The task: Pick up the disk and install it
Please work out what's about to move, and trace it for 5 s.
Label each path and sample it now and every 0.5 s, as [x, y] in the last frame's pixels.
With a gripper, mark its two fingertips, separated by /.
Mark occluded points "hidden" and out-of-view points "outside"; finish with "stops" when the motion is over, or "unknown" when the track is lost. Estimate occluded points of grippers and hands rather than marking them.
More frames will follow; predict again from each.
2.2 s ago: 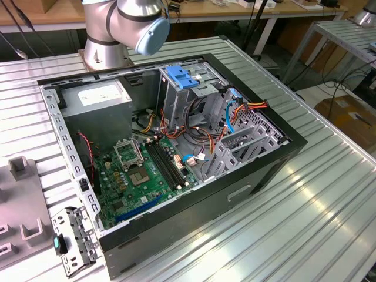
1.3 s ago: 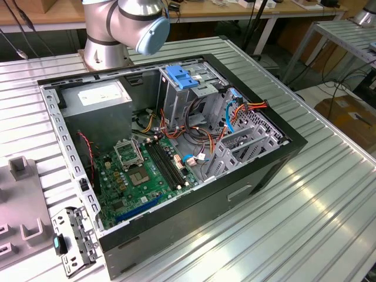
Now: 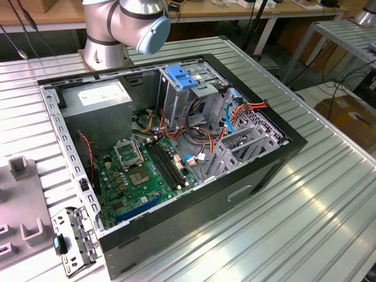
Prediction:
hard disk in blue caddy: hidden hidden hidden hidden [1, 81] [2, 74] [4, 69] [4, 69] [5, 69] [6, 69] [10, 58]

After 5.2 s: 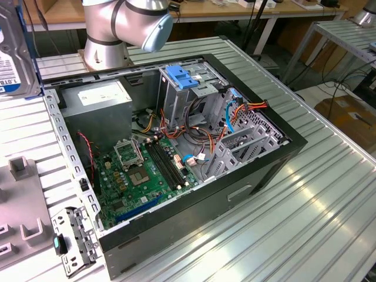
hard disk in blue caddy: [12, 54] [19, 51] [28, 49] [39, 48] [50, 46] [61, 45] [73, 44] [84, 44] [95, 44] [105, 44] [112, 44]
gripper: outside outside outside outside [10, 23]/[13, 34] [32, 21]/[36, 32] [49, 20]/[54, 30] [66, 19]/[71, 29] [74, 19]/[80, 29] [83, 22]/[89, 32] [96, 23]/[103, 33]

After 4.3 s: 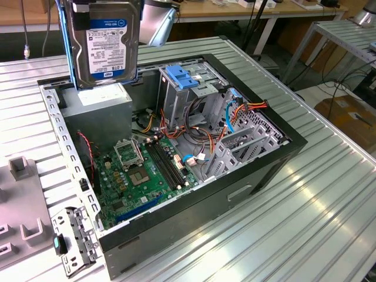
hard disk in blue caddy: [102, 43] [109, 44] [116, 44] [121, 45] [122, 46] [122, 46] [123, 47] [129, 52] [136, 58] [144, 59] [153, 58]
gripper: [79, 21]/[84, 31] [92, 23]/[99, 34] [97, 23]/[103, 33] [97, 24]/[104, 34] [97, 24]/[104, 34] [97, 24]/[104, 34] [98, 25]/[105, 35] [104, 34]/[111, 44] [112, 40]/[119, 51] [120, 40]/[128, 51] [132, 39]/[140, 49]

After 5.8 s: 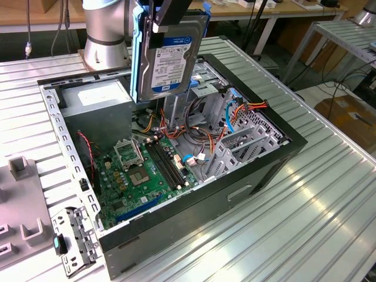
hard disk in blue caddy: [168, 56] [169, 56] [170, 57] [171, 58] [172, 58] [172, 59] [173, 60] [175, 62] [179, 66] [182, 70] [186, 74]
gripper: [147, 37]/[156, 47] [149, 37]/[157, 47] [149, 37]/[157, 47] [149, 37]/[158, 47] [151, 39]/[159, 49] [153, 41]/[161, 51] [153, 41]/[161, 52] [153, 41]/[161, 52] [153, 42]/[162, 52] [158, 47]/[167, 58] [166, 55]/[175, 67]

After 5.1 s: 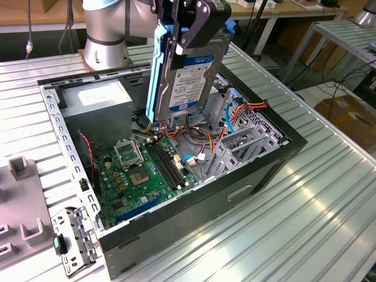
hard disk in blue caddy: [186, 75] [192, 75] [197, 74] [203, 74] [210, 81] [218, 84] [226, 86] [236, 88] [244, 88] [246, 88] [247, 88]
gripper: [167, 56]/[177, 68] [174, 56]/[184, 68] [182, 55]/[192, 66] [186, 56]/[196, 67] [192, 61]/[202, 73] [201, 66]/[211, 78] [211, 69]/[222, 81] [222, 72]/[232, 83] [232, 73]/[242, 83] [236, 72]/[246, 83] [238, 75]/[249, 86]

